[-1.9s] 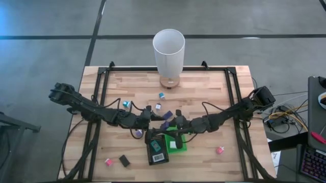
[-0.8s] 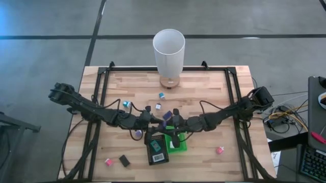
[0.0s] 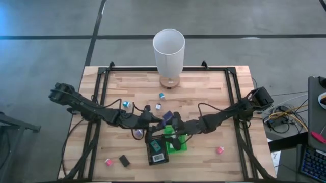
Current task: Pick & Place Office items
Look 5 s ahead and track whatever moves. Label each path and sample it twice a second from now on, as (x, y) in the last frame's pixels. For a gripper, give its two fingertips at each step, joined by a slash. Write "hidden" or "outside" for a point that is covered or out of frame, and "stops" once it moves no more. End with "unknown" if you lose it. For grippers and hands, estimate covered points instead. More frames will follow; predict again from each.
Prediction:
dark purple rectangular block: (161, 126) (159, 129) (157, 137) (157, 142) (160, 144) stops
robot's left gripper: (164, 122)/(165, 127) (163, 126)/(164, 131) (159, 138)/(159, 143) (162, 144)/(163, 148) (161, 147)/(162, 155) (161, 145)/(161, 156) (155, 118)/(156, 131) (153, 101)/(158, 114) (150, 102)/(156, 112) (150, 104)/(156, 113) (152, 95)/(157, 107)
robot's right gripper: (160, 138)/(162, 125) (187, 135)/(190, 123) (195, 129)/(199, 115) (195, 129)/(199, 115) (195, 130)/(199, 116) (194, 130)/(199, 116) (194, 125)/(199, 111) (198, 106)/(210, 95) (191, 112)/(199, 100) (189, 104)/(199, 94) (172, 116)/(176, 101)

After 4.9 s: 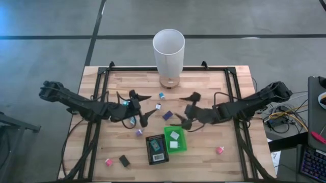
robot's left gripper: (152, 97)/(157, 109) (149, 91)/(156, 101) (148, 94)/(156, 100) (154, 100)/(162, 105) (155, 101)/(164, 107) (153, 104)/(163, 109) (154, 104)/(163, 109) (154, 104)/(164, 109) (156, 106)/(162, 108) (160, 107)/(161, 107) (163, 105)/(165, 106)
robot's right gripper: (174, 113)/(179, 100) (176, 112)/(180, 99) (185, 108)/(190, 95) (191, 107)/(197, 95) (195, 106)/(203, 95) stops

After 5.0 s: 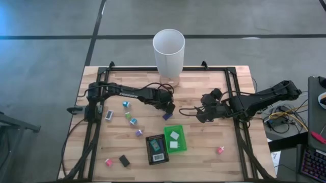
small white and black charger: hidden hidden hidden hidden hidden hidden (172, 113) (170, 117) (169, 120) (171, 121) (174, 121)
robot's left gripper: (163, 105)/(165, 106) (161, 106)/(166, 109) (160, 107)/(166, 109) (161, 107)/(165, 108) (163, 104)/(166, 106) (168, 103)/(171, 105) (172, 109)/(173, 113) (170, 115)/(171, 120) (168, 117)/(169, 122) (171, 120)/(171, 124) (175, 123)/(175, 127)
robot's right gripper: (195, 107)/(202, 96) (195, 107)/(202, 96) (195, 107)/(202, 96) (195, 107)/(202, 96) (195, 107)/(202, 96) (195, 105)/(203, 94) (194, 104)/(202, 94) (183, 112)/(187, 99) (183, 117)/(185, 103) (185, 128)/(183, 114) (186, 133)/(182, 119)

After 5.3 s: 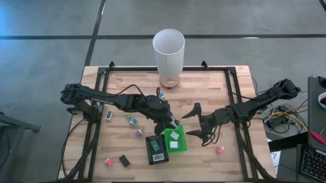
small white and black charger: (175, 123) (176, 125) (178, 128) (179, 128) (179, 127) (179, 127) (178, 126) stops
robot's left gripper: (175, 124)/(175, 127) (176, 125)/(176, 128) (178, 129)/(178, 132) (182, 128)/(182, 132) (181, 128)/(181, 131) (179, 127)/(179, 131) (178, 126)/(178, 130) (178, 126)/(178, 129) (178, 126)/(178, 129) (178, 126)/(178, 129) (178, 123)/(178, 131)
robot's right gripper: (185, 133)/(182, 119) (185, 133)/(182, 119) (185, 133)/(182, 119) (185, 134)/(181, 120) (180, 136)/(175, 122) (178, 138)/(173, 125) (179, 137)/(174, 124) (178, 137)/(174, 124) (177, 135)/(175, 125) (176, 127)/(176, 122) (176, 125)/(176, 121)

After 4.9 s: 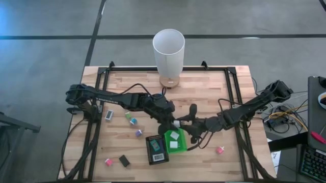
small white and black charger: (178, 124) (178, 125) (180, 127) (181, 126) (183, 127) (182, 130) (181, 133) (175, 134) stops
robot's left gripper: (178, 124)/(178, 130) (175, 121)/(175, 131) (167, 109)/(168, 121) (159, 95)/(165, 107) (155, 89)/(163, 100) (157, 87)/(164, 99) (157, 87)/(164, 99) (157, 87)/(164, 99) (155, 88)/(163, 99) (155, 88)/(163, 99) (154, 91)/(163, 101)
robot's right gripper: (176, 125)/(176, 121) (177, 127)/(177, 122) (180, 128)/(179, 123) (180, 130)/(180, 125) (184, 128)/(184, 124) (184, 130)/(185, 125) (184, 135)/(184, 131) (178, 138)/(178, 134) (176, 135)/(176, 131) (176, 137)/(177, 128) (187, 119)/(191, 111)

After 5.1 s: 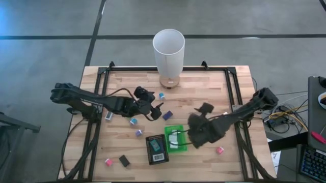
robot's left gripper: (155, 92)/(163, 102) (155, 93)/(164, 102) (160, 92)/(168, 100) (155, 94)/(163, 99) (159, 103)/(167, 109) (163, 107)/(170, 114) (167, 112)/(173, 120) (166, 109)/(172, 117) (162, 111)/(169, 119) (165, 112)/(172, 119) (165, 112)/(171, 119)
robot's right gripper: (190, 117)/(195, 109) (193, 113)/(200, 104) (195, 109)/(201, 101) stops

